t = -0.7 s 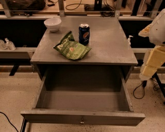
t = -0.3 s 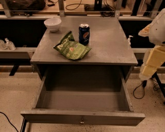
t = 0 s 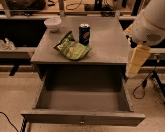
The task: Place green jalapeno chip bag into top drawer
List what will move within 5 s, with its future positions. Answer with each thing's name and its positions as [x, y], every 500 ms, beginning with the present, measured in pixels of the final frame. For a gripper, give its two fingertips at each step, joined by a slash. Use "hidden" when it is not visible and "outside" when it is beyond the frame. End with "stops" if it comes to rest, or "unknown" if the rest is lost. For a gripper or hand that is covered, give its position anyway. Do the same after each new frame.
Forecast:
green jalapeno chip bag: [72, 48] [72, 48] [72, 48] [72, 48] [72, 48] [72, 48] [72, 48] [72, 48] [72, 48] [71, 48] [69, 46]
robot gripper with yellow fingers: [130, 76]/[125, 32] [104, 63]/[94, 24] [87, 55]/[76, 20] [79, 51]/[69, 19] [82, 51]/[72, 25] [85, 55]/[76, 30] [88, 59]/[79, 35] [89, 62]/[82, 39] [88, 59]/[84, 46] [85, 56]/[84, 52] [84, 52]/[83, 50]

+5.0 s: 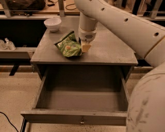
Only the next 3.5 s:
green jalapeno chip bag: [69, 46] [69, 47] [76, 56] [85, 69] [94, 82] [87, 83] [81, 93] [81, 100]
robot gripper with yellow fingers: [84, 52]/[83, 50] [80, 45]/[79, 43] [84, 50]/[83, 47] [91, 61]/[90, 58] [98, 73]/[97, 69] [94, 74]/[92, 70] [94, 82]/[85, 61] [100, 89]/[84, 52]

